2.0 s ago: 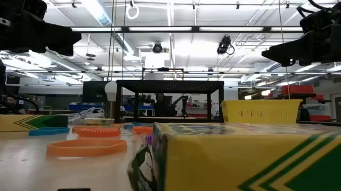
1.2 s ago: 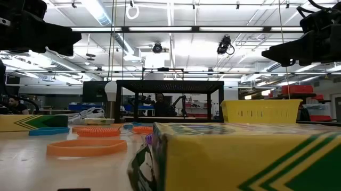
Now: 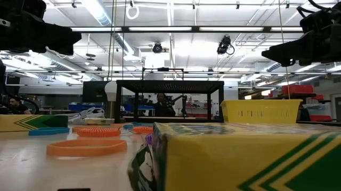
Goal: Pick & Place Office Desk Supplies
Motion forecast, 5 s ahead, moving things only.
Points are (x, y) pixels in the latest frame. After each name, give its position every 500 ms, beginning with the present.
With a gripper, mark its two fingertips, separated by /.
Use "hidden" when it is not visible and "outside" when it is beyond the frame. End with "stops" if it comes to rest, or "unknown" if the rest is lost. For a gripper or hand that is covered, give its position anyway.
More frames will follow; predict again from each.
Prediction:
robot's left gripper: (82, 37)/(72, 33) (82, 29)/(73, 19) (84, 24)/(75, 13) (90, 35)/(85, 27) (91, 55)/(86, 50) (92, 56)/(87, 51) (92, 57)/(87, 51) (91, 58)/(87, 54) stops
robot's right gripper: (270, 50)/(262, 54) (270, 50)/(262, 54) (269, 46)/(262, 49) (273, 18)/(264, 33) (268, 31)/(261, 43) (260, 75)/(255, 79) (291, 83)/(282, 86) (326, 104)/(310, 106) (329, 128)/(309, 125) (335, 138)/(316, 132) (330, 142)/(315, 136)

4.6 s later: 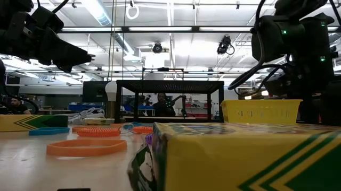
yellow plastic basket: (261, 114) (261, 114) (261, 114) (261, 114) (261, 114) (261, 114) (261, 114) (261, 114) (270, 114) (280, 115) (280, 115)
green coil keychain: hidden hidden hidden (313, 106) (253, 76) (249, 111) hidden hidden hidden hidden hidden
robot's right gripper: (337, 138)/(318, 132) (328, 141)/(316, 137) (322, 136)/(321, 136) (323, 102)/(322, 102) (256, 74)/(256, 74) (254, 109)/(253, 109) (248, 109)/(242, 108) (256, 113)/(256, 113) (275, 109)/(275, 109) (288, 107)/(288, 107) (229, 86)/(225, 86)

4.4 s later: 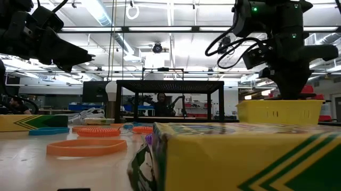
blue coil keychain: hidden hidden hidden hidden hidden hidden (149, 72) (129, 33) (157, 23) (226, 58) (264, 94)
robot's right gripper: (290, 107)/(290, 107) (235, 88)/(233, 88) (220, 113)/(213, 109) (222, 123)/(214, 121) (219, 131)/(212, 129) (217, 130)/(216, 130) (178, 99)/(177, 99) (114, 16)/(114, 16) (150, 22)/(150, 22) (226, 58)/(226, 58) (265, 95)/(265, 95)

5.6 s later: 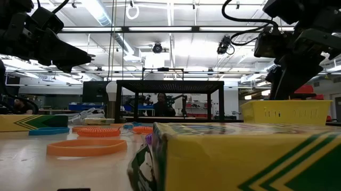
blue coil keychain: hidden hidden hidden hidden hidden hidden (175, 123) (137, 67) (132, 27) (195, 51) (247, 85)
robot's right gripper: (276, 101)/(270, 106) (244, 67)/(237, 74) (202, 99)/(195, 98) (188, 116)/(181, 114) (187, 126)/(179, 122) (186, 134)/(181, 132) (183, 127)/(183, 127) (153, 71)/(153, 71) (131, 19)/(131, 20) (208, 51)/(208, 51) (262, 90)/(262, 90)

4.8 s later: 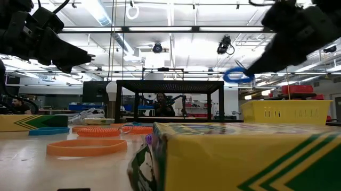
blue coil keychain: (238, 76) (260, 98) (273, 111) hidden hidden hidden hidden hidden hidden hidden hidden
light blue wristband: hidden hidden hidden hidden hidden hidden hidden (177, 118) (176, 93) (175, 51) (229, 71)
robot's right gripper: (246, 73)/(246, 73) (273, 99)/(273, 99) (278, 97)/(272, 100) (240, 60)/(234, 67) (209, 98)/(203, 101) (192, 123)/(184, 124) (191, 142)/(181, 138) (183, 136)/(183, 136) (131, 72)/(131, 72) (158, 34)/(158, 34) (231, 73)/(231, 73)

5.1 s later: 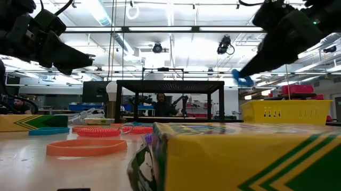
light blue wristband: (242, 79) (272, 98) (276, 112) (277, 115) stops
purple coil keychain: (166, 140) (166, 140) (166, 140) (166, 140) (166, 140) (166, 140) (166, 140) hidden (102, 36) (129, 34) (181, 44)
robot's right gripper: (240, 75)/(240, 75) (267, 95)/(267, 95) (265, 93)/(263, 95) (223, 57)/(220, 65) (186, 96)/(181, 99) (169, 122)/(162, 123) (167, 138)/(162, 137) (163, 133)/(163, 133) (102, 47)/(102, 47) (124, 16)/(124, 16) (179, 40)/(179, 40)

